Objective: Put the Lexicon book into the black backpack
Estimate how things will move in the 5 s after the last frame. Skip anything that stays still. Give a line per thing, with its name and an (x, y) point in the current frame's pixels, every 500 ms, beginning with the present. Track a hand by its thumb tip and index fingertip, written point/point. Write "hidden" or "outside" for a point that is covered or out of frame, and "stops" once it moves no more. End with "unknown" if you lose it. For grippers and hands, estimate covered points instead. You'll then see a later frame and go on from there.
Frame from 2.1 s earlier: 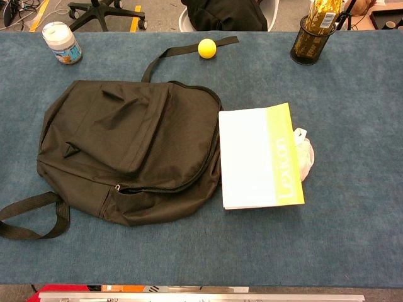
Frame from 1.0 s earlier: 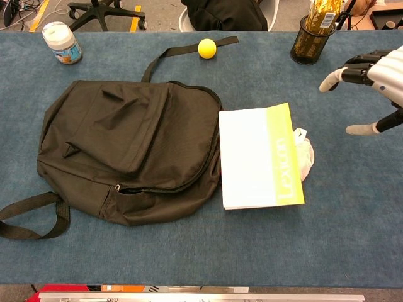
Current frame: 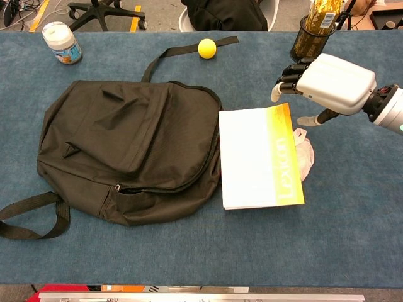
white and yellow Lexicon book: (260, 157) (260, 157) (257, 160) (251, 154) (250, 128) (268, 81) (293, 33) (324, 15) (334, 14) (339, 14) (347, 13)
left robot hand: outside outside outside outside outside outside (6, 137)/(37, 75) (64, 160)/(106, 106) (124, 170)/(172, 121) (159, 188)/(210, 146) (175, 192)/(220, 149)
right robot hand: (298, 121)/(274, 100) (287, 123)/(262, 103) (277, 125)/(259, 118) (272, 116)/(262, 115) (279, 91)/(274, 89) (304, 53)/(301, 47) (341, 15)/(337, 5) (375, 0)/(372, 0) outside outside outside

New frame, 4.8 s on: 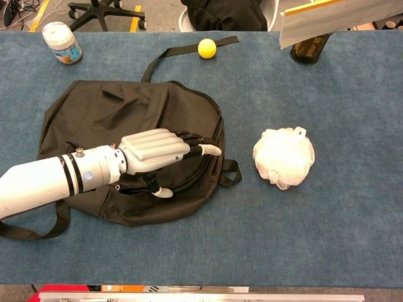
white and yellow Lexicon book: (346, 13) (349, 14) (349, 12) (347, 12) (346, 12) (332, 31) (309, 51) (271, 71) (227, 84) (190, 94) (159, 108)
black backpack: (131, 150) (131, 150) (131, 150) (131, 150) (130, 150) (130, 146) (129, 143) (129, 141) (127, 133) (125, 127) (123, 122)
left robot hand: (172, 194)/(220, 152) (180, 190)/(220, 144) (178, 173)/(212, 126) (170, 145)/(183, 129) (160, 124)/(165, 120) (138, 94)/(142, 90) (122, 70)/(125, 66) (117, 61)/(119, 58) (107, 46)/(110, 42) (99, 33)/(102, 30) (89, 27)/(93, 23)
right robot hand: outside outside outside outside outside outside (359, 35)/(355, 22) (314, 52)/(310, 42) (269, 61)/(265, 53) (233, 68)/(227, 62) (199, 79)/(192, 74)

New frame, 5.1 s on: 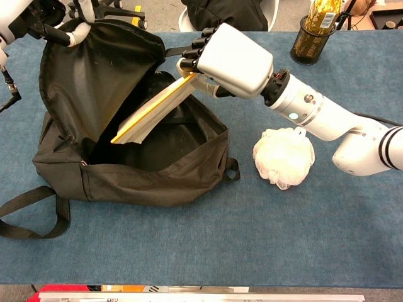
white and yellow Lexicon book: (153, 111) (131, 117) (127, 127) (137, 140) (141, 140) (131, 136) (130, 134) (140, 131) (151, 129) (155, 133) (156, 133)
black backpack: (123, 121) (122, 120) (122, 120) (121, 121) (121, 121) (120, 121) (120, 120) (121, 121) (122, 123) (124, 129) (128, 139)
left robot hand: (88, 26)/(91, 22) (86, 25)/(89, 21) (85, 26)/(88, 22) (82, 28)/(85, 24) (78, 29)/(81, 25) (77, 28)/(80, 24) (75, 27)/(78, 23) (75, 29)/(78, 26) (75, 34)/(79, 30) (80, 44)/(84, 39) (91, 61)/(97, 47)
right robot hand: (193, 81)/(186, 76) (166, 86)/(157, 81) (164, 100)/(156, 94) (177, 118)/(171, 114) (179, 120)/(174, 117) (170, 114)/(163, 110) (169, 112)/(156, 102) (182, 111)/(151, 84) (202, 107)/(158, 61) (230, 94)/(189, 37) (276, 66)/(246, 3)

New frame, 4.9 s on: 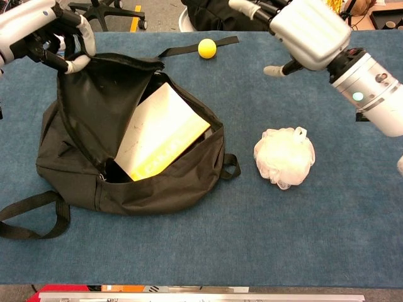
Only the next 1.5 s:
black backpack: (127, 137) (129, 146) stops
left robot hand: (88, 59)/(92, 54) (104, 72)/(118, 17) (63, 65)/(72, 5) outside
right robot hand: (264, 70)/(230, 3) (324, 49)/(311, 1) (385, 57)/(388, 0) outside

